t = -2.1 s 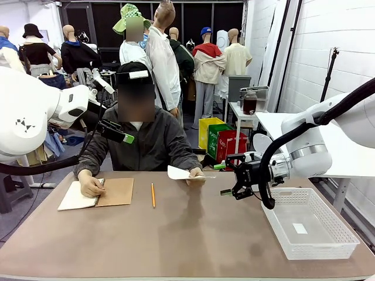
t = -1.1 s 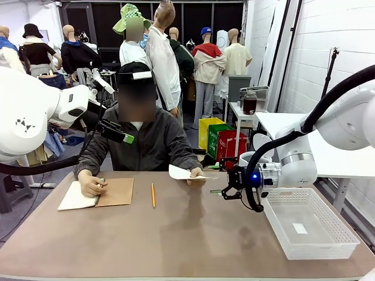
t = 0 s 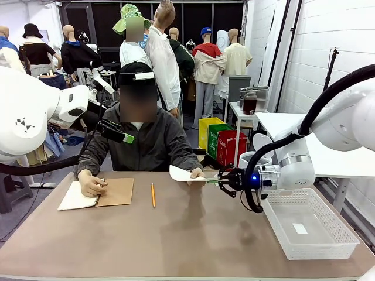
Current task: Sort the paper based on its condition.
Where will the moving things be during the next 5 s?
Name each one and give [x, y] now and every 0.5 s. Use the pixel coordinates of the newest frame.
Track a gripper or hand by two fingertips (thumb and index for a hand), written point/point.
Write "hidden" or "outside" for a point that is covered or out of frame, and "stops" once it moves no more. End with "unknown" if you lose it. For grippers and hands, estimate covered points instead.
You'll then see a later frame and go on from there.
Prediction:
flat white paper sheet: [192, 176] [214, 181] [237, 187] [260, 192] [277, 188] [285, 195] [289, 211] [290, 221] [289, 221] [288, 217] [286, 214]
orange pencil: [153, 196] [149, 192] [145, 189] [141, 186] [106, 173] [81, 179] [76, 184] [78, 185] [80, 185] stops
hand on the left: [107, 184]/[104, 191] [108, 183]/[105, 190] [109, 183]/[106, 190] [110, 183]/[107, 189] [108, 176]/[105, 183] [88, 185]/[88, 192] [84, 191]/[86, 197] [87, 192]/[88, 197] stops
hand on the right: [192, 177]/[189, 183] [175, 179]/[173, 184] [157, 180]/[157, 186] [139, 181]/[141, 188] [117, 170]/[116, 179] [103, 184]/[101, 193] [96, 194]/[92, 204] stops
robot's right gripper: [207, 182]/[207, 181] [210, 175]/[210, 175] [236, 168]/[236, 168] [263, 181]/[263, 181] [287, 179]/[287, 179] [296, 181]/[296, 181] [297, 203]/[297, 202] [298, 217]/[298, 217] [302, 218]/[302, 218] [304, 215]/[301, 214] [313, 214]/[297, 207]

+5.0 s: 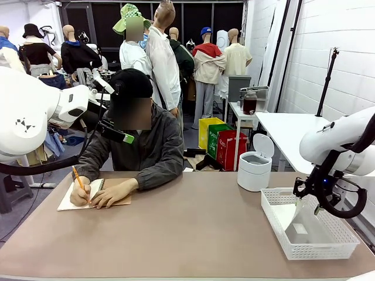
flat white paper sheet: [286, 214] [291, 218] [295, 223] [298, 225] stops
orange pencil: [81, 186] [81, 186] [80, 186] [77, 186] [72, 186] stops
hand on the left: [88, 193]/[87, 198] [87, 193]/[86, 199] [86, 194]/[86, 199] [84, 193]/[83, 199] [80, 193]/[80, 198] [81, 194]/[81, 200] [80, 194]/[81, 200] stops
robot's right gripper: [313, 214]/[297, 207] [325, 210]/[299, 200] [328, 204]/[301, 195] [325, 201]/[298, 191] [326, 203]/[299, 193] [326, 203]/[299, 194] [326, 203]/[299, 193] [317, 173]/[291, 166] [284, 156]/[263, 155] [271, 155]/[256, 159] [272, 155]/[256, 159]

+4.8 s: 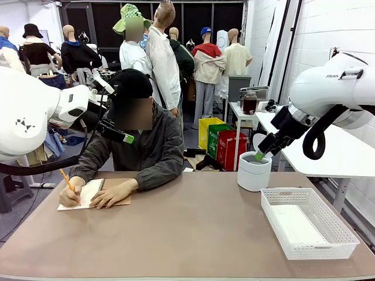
orange pencil: [70, 187] [70, 187] [70, 187] [68, 187] [68, 187] [67, 187] [65, 187] stops
hand on the left: [78, 194]/[78, 200] [78, 194]/[78, 200] [78, 194]/[79, 200] [75, 195]/[76, 200] [75, 195]/[76, 200] [74, 195]/[75, 200] [72, 195]/[72, 200] [69, 194]/[70, 200] stops
robot's right gripper: [272, 155]/[257, 159] [269, 154]/[255, 159] [255, 143]/[245, 151] [251, 141]/[243, 152] [247, 143]/[240, 154] stops

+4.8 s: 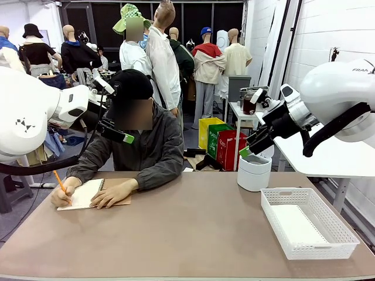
orange pencil: [62, 187] [62, 188] [63, 188] [60, 188] [56, 188] stops
hand on the left: [69, 194]/[69, 200] [69, 195]/[69, 200] [69, 195]/[68, 201] [66, 195]/[65, 200] [62, 194]/[62, 200] [63, 196]/[64, 201] [63, 196]/[63, 201] stops

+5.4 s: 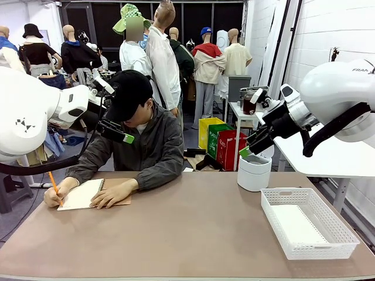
white notebook page: [81, 194] [81, 194] [81, 194] [81, 194] [81, 194] [82, 192] [83, 191] [84, 189] [93, 177] [97, 164] [98, 155]
orange pencil: [56, 188] [57, 187] [71, 186] [105, 188] [148, 195] [156, 197] stops
hand on the left: [61, 196]/[60, 201] [59, 196]/[57, 200] [69, 193]/[64, 196] [94, 190]/[89, 195] [91, 198]/[88, 205] [92, 193]/[89, 200] [95, 191]/[91, 199] [98, 188]/[93, 199] [109, 172]/[108, 179] [113, 153]/[114, 160] [112, 142]/[115, 147]
hand on the right: [95, 196]/[90, 205] [95, 196]/[90, 205] [97, 192]/[94, 200] [110, 184]/[112, 189] [146, 190]/[151, 194] [151, 192]/[160, 194] [139, 188]/[146, 195] [108, 193]/[103, 202] stops

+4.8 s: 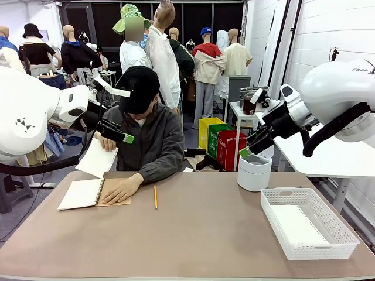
white notebook page: [97, 157] [99, 152] [107, 156] [117, 156] [121, 156] [123, 158] [129, 163] [130, 161] [131, 158] [130, 154] [130, 149]
hand on the left: [111, 144]/[114, 149] [114, 139]/[116, 144] [115, 143]/[114, 147] [105, 150]/[106, 157] [103, 155]/[106, 165] [108, 151]/[112, 161] [122, 160]/[128, 161] [123, 158]/[128, 164] [124, 154]/[129, 162] [124, 149]/[129, 156] [125, 144]/[130, 150]
hand on the right: [107, 193]/[103, 202] [107, 193]/[103, 202] [121, 154]/[114, 167] [128, 158]/[127, 162] [130, 165]/[132, 163] [133, 164]/[133, 164] [143, 159]/[133, 165] [137, 158]/[129, 158] [134, 155]/[127, 153] [135, 149]/[125, 150] [135, 143]/[124, 147]

